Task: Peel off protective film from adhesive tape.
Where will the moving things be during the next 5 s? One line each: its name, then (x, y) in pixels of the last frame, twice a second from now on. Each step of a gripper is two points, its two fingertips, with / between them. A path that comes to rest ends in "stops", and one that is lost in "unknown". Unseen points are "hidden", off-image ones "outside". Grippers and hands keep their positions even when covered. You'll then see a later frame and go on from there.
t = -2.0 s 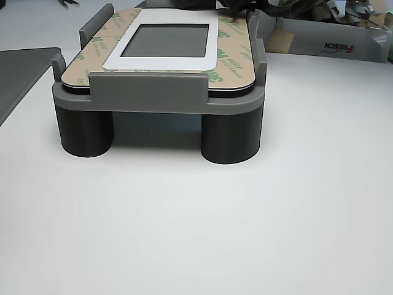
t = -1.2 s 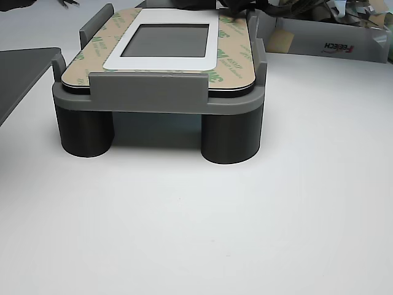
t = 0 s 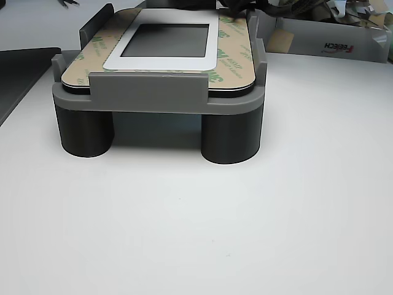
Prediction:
left gripper: outside (156, 2)/(162, 1) (155, 10)/(162, 8) (154, 15)/(161, 12) (153, 17)/(161, 14) (152, 17)/(160, 14) (151, 17)/(158, 14) (149, 17)/(156, 14) (148, 15)/(156, 12) (153, 8)/(161, 5) (154, 10)/(161, 6)

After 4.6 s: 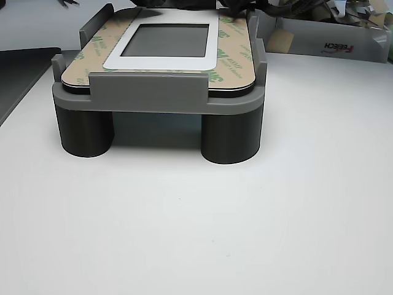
left gripper: (154, 7)/(161, 4) (153, 10)/(161, 7) (153, 14)/(160, 11) (152, 16)/(159, 13) (150, 16)/(157, 13) (147, 15)/(154, 12) (145, 14)/(151, 11) (139, 13)/(147, 10) (138, 16)/(146, 13) (140, 17)/(148, 14) (142, 18)/(150, 15)

